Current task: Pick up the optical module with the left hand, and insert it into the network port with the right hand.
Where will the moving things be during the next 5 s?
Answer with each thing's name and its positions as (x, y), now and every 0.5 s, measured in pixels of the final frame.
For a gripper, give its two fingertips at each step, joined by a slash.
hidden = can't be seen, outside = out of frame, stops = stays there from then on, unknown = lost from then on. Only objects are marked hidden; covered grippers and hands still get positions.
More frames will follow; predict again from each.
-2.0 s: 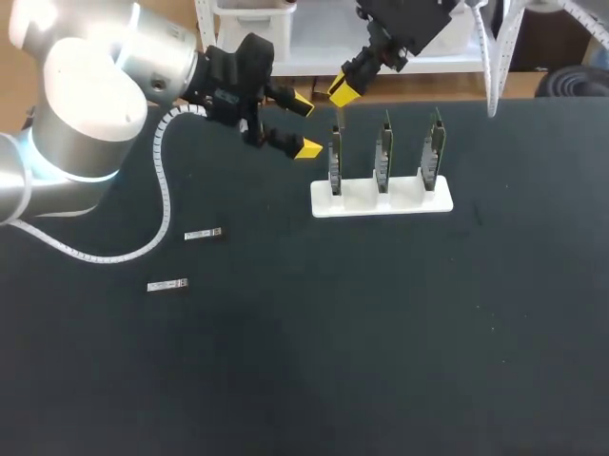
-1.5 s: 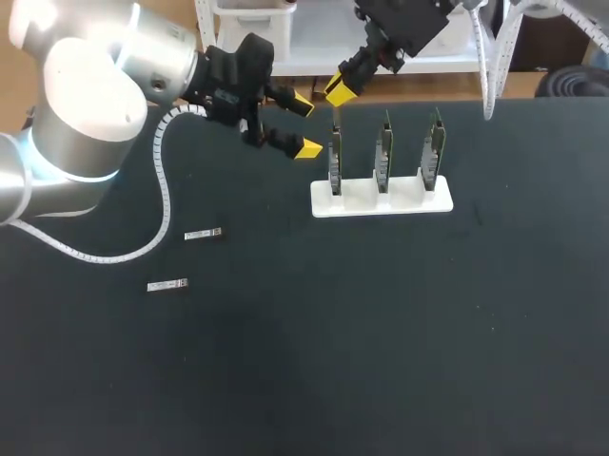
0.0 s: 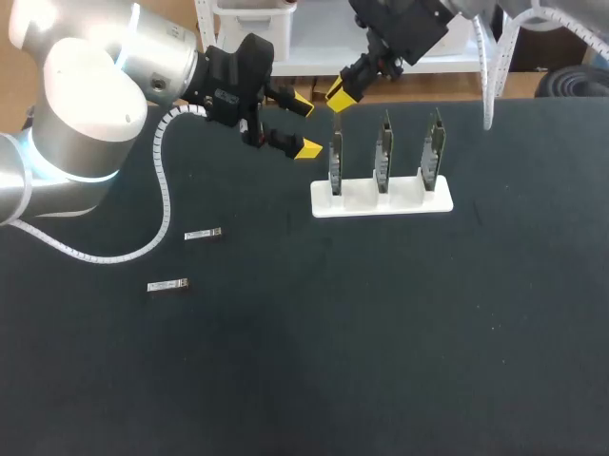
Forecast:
silver optical module: (337, 119) (337, 122) (336, 126) (336, 131) stops
robot's right gripper: (332, 105)/(331, 101) (333, 107)/(332, 103) (335, 114)/(332, 97) (353, 108)/(350, 82) (357, 107)/(355, 92) (349, 105)/(349, 105) (338, 108)/(338, 108) (333, 111)/(333, 111) (334, 109)/(334, 109) (334, 112)/(334, 111) (331, 116)/(331, 115)

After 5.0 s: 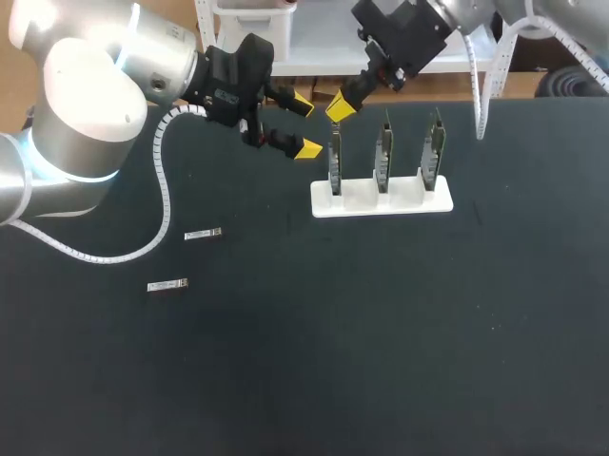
robot's right gripper: (331, 116)/(331, 115) (332, 116)/(332, 116) (335, 117)/(335, 117) (334, 118)/(334, 118) (334, 118)/(334, 118) (336, 110)/(336, 110) (357, 92)/(357, 92) (395, 97)/(395, 97) (411, 112)/(411, 112) (413, 110)/(413, 110) (419, 110)/(419, 110)

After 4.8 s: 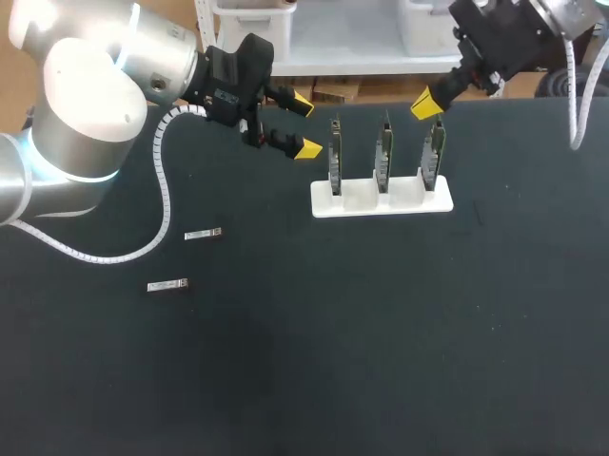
robot's left gripper: (310, 112)/(317, 150) (310, 112)/(317, 150) (310, 112)/(317, 150) (310, 112)/(317, 150) (310, 112)/(317, 150) (300, 98)/(305, 140) (217, 123)/(223, 167) (167, 156)/(173, 203) (170, 158)/(176, 205) (176, 160)/(179, 212) (171, 181)/(174, 226)
robot's right gripper: (416, 113)/(416, 113) (416, 108)/(416, 108) (405, 109)/(405, 109) (400, 107)/(400, 107) (403, 118)/(398, 102) (406, 124)/(397, 97) stops

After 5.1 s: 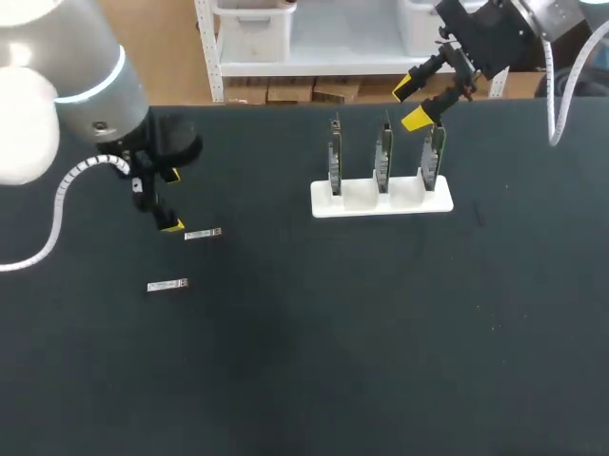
silver optical module: (203, 234) (203, 234) (203, 234) (203, 234) (203, 234) (203, 234) (203, 234) (204, 230) (209, 210) (210, 192) (207, 179)
robot's left gripper: (173, 182)/(177, 226) (170, 205)/(172, 247) (178, 207)/(182, 250) (183, 211)/(190, 252) (184, 219)/(191, 259) (188, 221)/(194, 262) (188, 222)/(194, 259) (188, 238)/(189, 246) (190, 231)/(190, 236) (193, 194)/(194, 200) (191, 187)/(192, 193)

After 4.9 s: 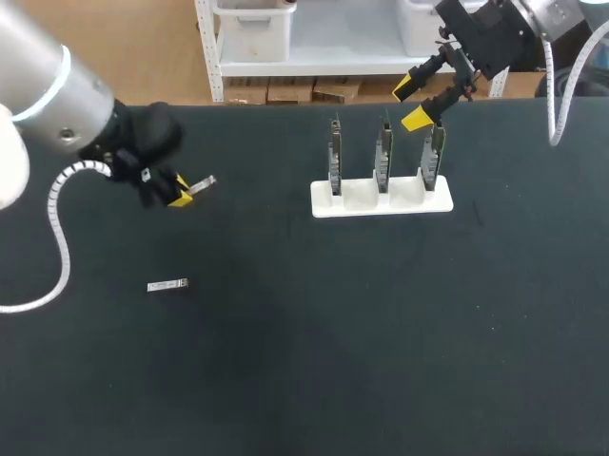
silver optical module: (199, 187) (239, 146) (262, 129) (285, 112) (306, 96) (330, 82) (356, 74) (372, 70) (393, 64) (399, 71) (404, 78)
robot's left gripper: (184, 193)/(186, 199) (225, 156)/(226, 162) (220, 152)/(221, 157) (283, 119)/(284, 125) (283, 119)/(284, 125) (329, 98)/(330, 103) (353, 93)/(353, 98) (352, 89)/(352, 94) (390, 79)/(391, 84) (388, 86)/(389, 91) (399, 95)/(400, 99)

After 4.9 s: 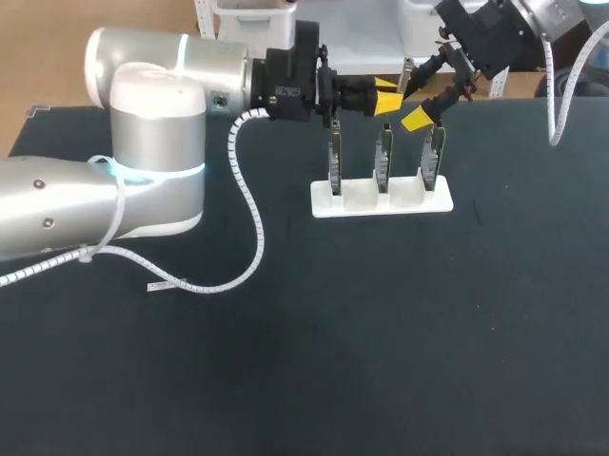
silver optical module: (404, 77) (402, 81) (401, 82) (402, 78) (397, 79) (395, 85) stops
robot's left gripper: (398, 94)/(399, 99) (397, 100)/(398, 104) (395, 101)/(396, 105) (395, 95)/(397, 99) (390, 95)/(391, 99) (388, 103)/(389, 107) stops
robot's right gripper: (406, 124)/(397, 97) (406, 124)/(397, 97) (406, 124)/(397, 97) (406, 124)/(397, 97) (406, 124)/(397, 97) (406, 124)/(397, 97) (406, 124)/(397, 97) (406, 124)/(397, 97) (406, 124)/(397, 97) (420, 118)/(411, 90) (421, 107)/(412, 74)

